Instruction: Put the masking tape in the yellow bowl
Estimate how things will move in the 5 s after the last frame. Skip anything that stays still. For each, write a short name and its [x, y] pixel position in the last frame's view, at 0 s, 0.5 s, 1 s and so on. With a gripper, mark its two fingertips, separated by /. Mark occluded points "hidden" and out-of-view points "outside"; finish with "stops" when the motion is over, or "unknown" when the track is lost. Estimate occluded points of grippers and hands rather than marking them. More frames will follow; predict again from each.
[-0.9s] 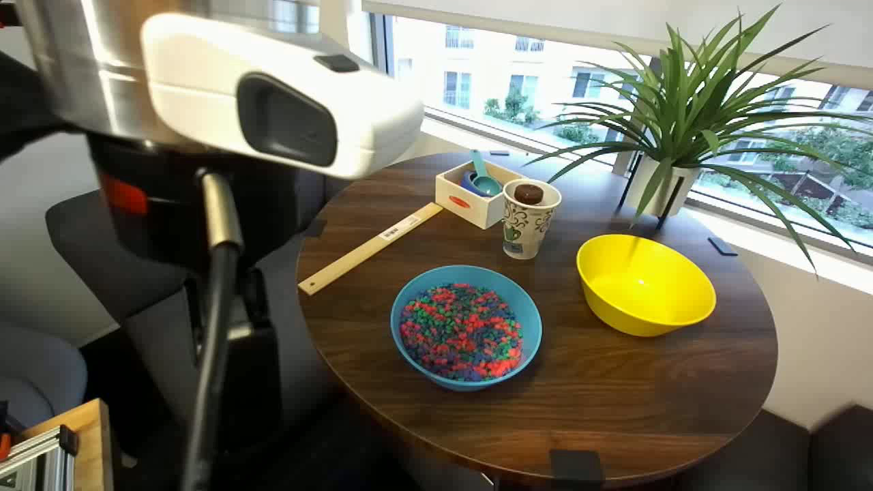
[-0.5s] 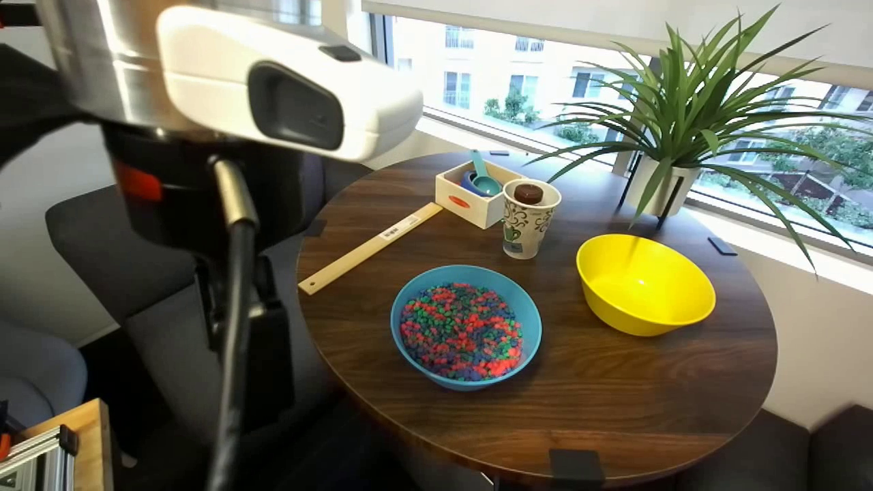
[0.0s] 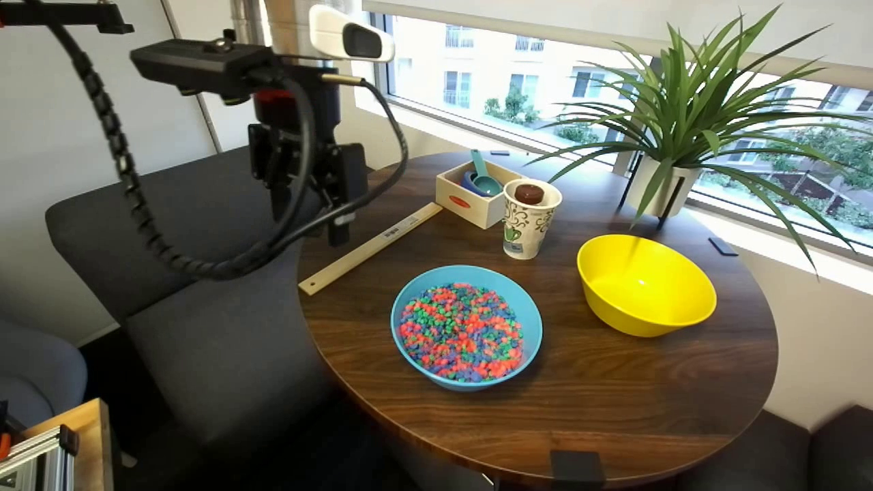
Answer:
blue masking tape roll: [477, 187] [477, 187] [477, 187] [477, 187] [477, 187] [477, 187] [477, 187] [471, 187] [460, 169] [457, 133] [489, 74]
small wooden box: [479, 194] [479, 194] [479, 194] [479, 194] [479, 194] [479, 194] [478, 194] [472, 194] [458, 194] stops
teal measuring scoop: [483, 177] [483, 177] [483, 177] [483, 177] [483, 177] [483, 177] [482, 177] [475, 177] [463, 166] [458, 178] [456, 180]
wooden ruler: [371, 248] [371, 248] [371, 248] [371, 248] [371, 248] [371, 248] [371, 248] [367, 251] [349, 265] stops
gripper: [339, 245]/[287, 224] [434, 146]/[376, 138] [444, 143]/[387, 135] [478, 158]/[427, 155] [496, 165]/[449, 163] [495, 181]/[454, 180] [482, 189]/[448, 186] [467, 193]/[453, 192] [439, 169]/[432, 168] [436, 145]/[429, 145] [475, 76]/[466, 77]

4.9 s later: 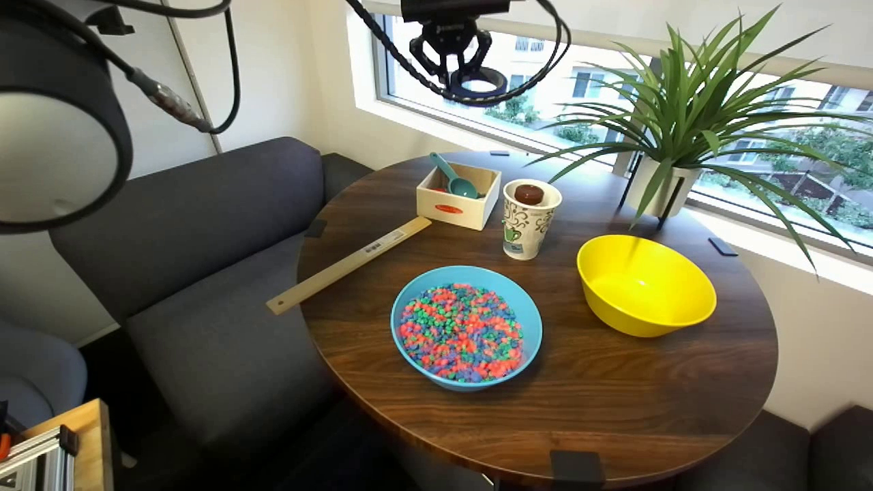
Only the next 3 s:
blue masking tape roll: [477, 86] [520, 42] [613, 63] [679, 96] [678, 161] [666, 246] [655, 276]
gripper: [458, 97]/[450, 98] [502, 53]/[493, 55] [575, 56]/[563, 58] [651, 111]/[637, 110] [643, 142]/[630, 139] [643, 262]/[632, 257] [618, 261]/[608, 257]

